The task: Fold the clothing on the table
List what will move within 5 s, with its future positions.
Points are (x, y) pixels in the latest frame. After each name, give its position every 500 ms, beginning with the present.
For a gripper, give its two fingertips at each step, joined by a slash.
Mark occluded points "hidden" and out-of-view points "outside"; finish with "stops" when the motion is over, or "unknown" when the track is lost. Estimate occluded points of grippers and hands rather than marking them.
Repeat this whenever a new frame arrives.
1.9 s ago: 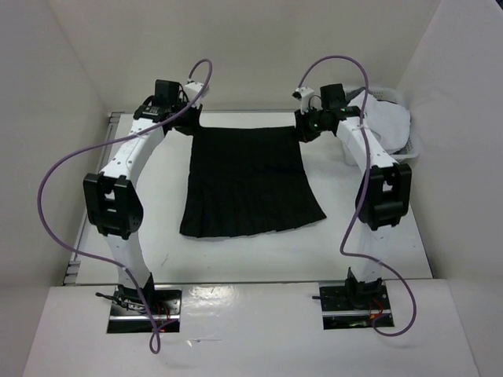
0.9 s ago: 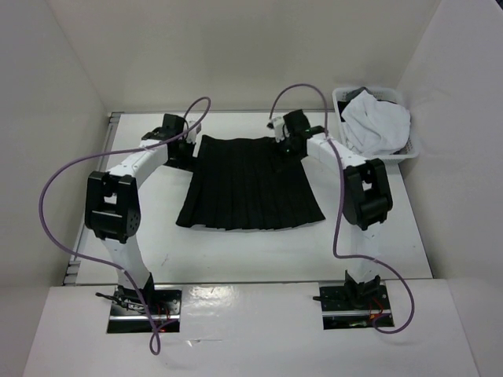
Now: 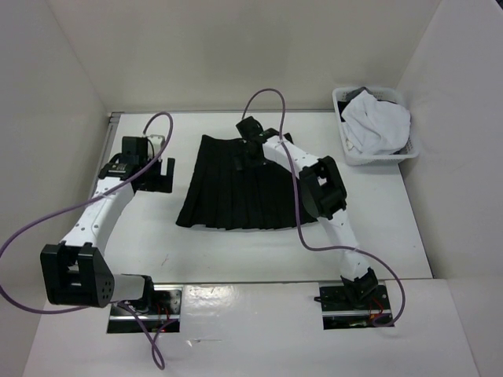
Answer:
black pleated skirt: (248, 186) (248, 186) (248, 190) (247, 196) (244, 202) (245, 205) (246, 208) stops
robot's left gripper: (144, 184)/(170, 187) (141, 184)/(168, 187) (142, 186)/(168, 189) (142, 186)/(168, 189) (142, 186)/(168, 189) (143, 186)/(169, 189) (162, 166)/(184, 168) (185, 169)/(198, 170) (191, 162)/(202, 162) (195, 160)/(203, 160) (199, 162)/(204, 162)
robot's right gripper: (242, 169)/(263, 164) (243, 164)/(265, 161) (247, 169)/(268, 166) (244, 178)/(266, 173) (240, 183)/(262, 176) (241, 190)/(262, 182) (263, 149)/(285, 142) (300, 169)/(317, 164) stops

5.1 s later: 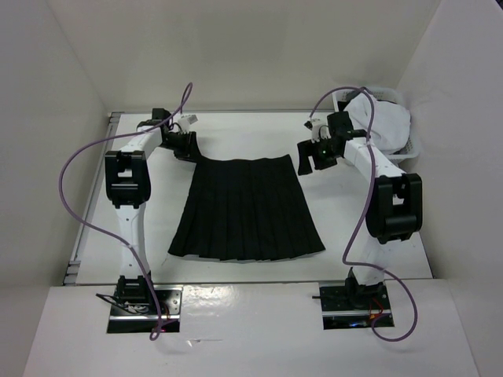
black pleated skirt: (246, 211) (246, 211) (248, 214) (248, 214) (248, 214) (247, 215) (245, 214) (237, 202) (248, 180) (247, 177) (246, 184)
robot's left gripper: (200, 162)/(204, 161) (202, 162)/(204, 162) (202, 167)/(203, 167) (201, 167)/(202, 167) (200, 167)/(201, 167) (200, 167)/(201, 167) (200, 167)/(200, 167) (198, 146)/(198, 146) (197, 134)/(197, 134) (194, 130)/(194, 130) (191, 151)/(191, 151)
robot's right gripper: (299, 173)/(315, 168) (291, 174)/(305, 170) (284, 168)/(296, 166) (282, 163)/(291, 161) (280, 159)/(288, 158) (281, 159)/(287, 158) (279, 161)/(279, 161) (281, 157)/(281, 157) (284, 125)/(284, 125) (287, 118)/(287, 118) (292, 136)/(292, 136)

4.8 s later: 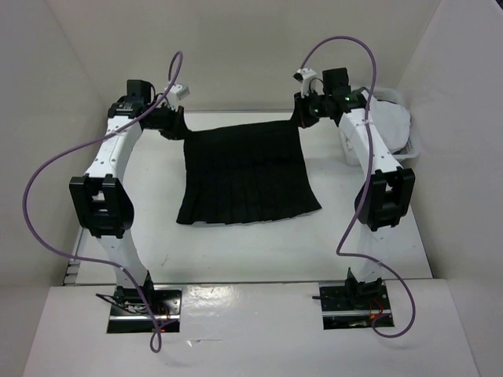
black pleated skirt: (246, 175) (246, 197) (263, 218) (263, 218) (263, 218) (263, 218) (263, 216) (261, 210) (251, 201) (246, 197) (246, 197)
robot's left gripper: (191, 136)/(191, 136) (191, 170)/(191, 170) (170, 185)/(180, 196) (168, 190)/(181, 201) (189, 197)/(202, 207) (204, 191)/(220, 202) (206, 199)/(222, 210) (201, 198)/(219, 207) (187, 192)/(207, 198) (176, 179)/(195, 188) (183, 192)/(195, 201)
robot's right gripper: (291, 122)/(291, 122) (294, 159)/(294, 159) (303, 188)/(309, 181) (292, 203)/(301, 191) (283, 215)/(295, 203) (282, 215)/(301, 203) (284, 220)/(304, 210) (281, 200)/(302, 191) (274, 169)/(293, 159) (278, 166)/(297, 155) (304, 171)/(325, 161)

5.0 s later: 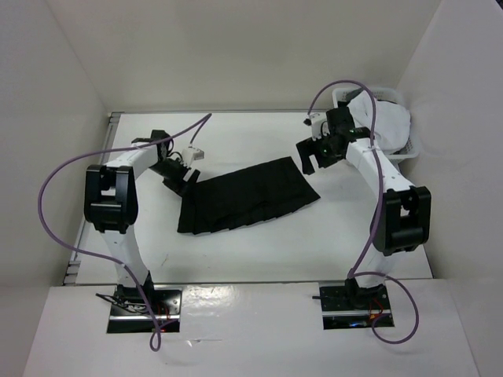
robot's left gripper: (183, 192)/(195, 201) (181, 188)/(191, 196) (184, 187)/(192, 193) (189, 190)/(196, 194) (196, 203)/(196, 203) (197, 204)/(197, 204) (194, 204)/(194, 204) stops
robot's right gripper: (304, 171)/(325, 161) (314, 171)/(335, 163) (313, 174)/(335, 166) (313, 175)/(335, 166) (313, 175)/(335, 167) (310, 179)/(330, 171) (307, 193)/(325, 190) (308, 183)/(324, 181) (305, 178)/(319, 176) (298, 181)/(311, 178) (291, 188)/(300, 185)

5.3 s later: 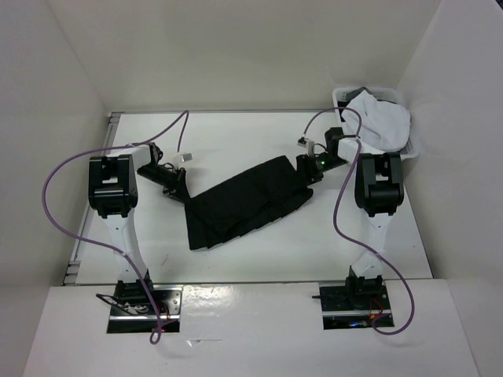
black pleated skirt: (246, 203) (246, 203) (246, 204) (247, 204) (246, 205) (242, 199) (234, 204) (226, 213) (224, 212) (221, 212) (218, 211)
robot's right gripper: (291, 189)/(298, 187) (292, 190)/(298, 188) (299, 188)/(305, 189) (298, 190)/(303, 190) (299, 193)/(299, 193) (287, 177)/(287, 177) (264, 170)/(264, 170) (234, 194)/(234, 194) (214, 197)/(214, 197) (201, 207)/(201, 207) (197, 209)/(197, 209)

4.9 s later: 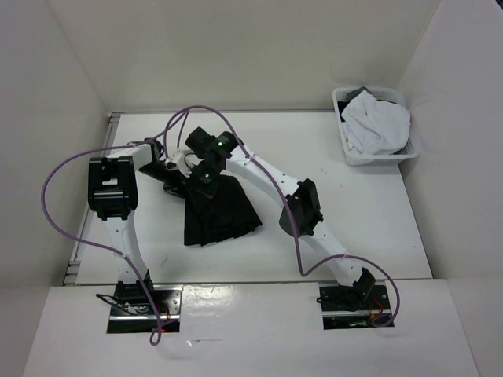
robot's left gripper: (192, 199)/(192, 199) (192, 200)/(192, 200) (190, 199)/(193, 199) (142, 198)/(155, 196) (157, 162)/(172, 170) (196, 191)/(202, 194) (203, 206)/(207, 204) (201, 201)/(206, 200) (161, 151)/(175, 163) (112, 190)/(141, 189) (108, 194)/(134, 189)
robot's right gripper: (198, 208)/(198, 208) (193, 214)/(195, 207) (189, 222)/(193, 207) (235, 192)/(243, 178) (287, 187)/(304, 175) (303, 192)/(322, 182) (307, 193)/(326, 184) (305, 195)/(324, 186) (302, 196)/(319, 186) (330, 185)/(356, 180) (380, 182)/(410, 189)

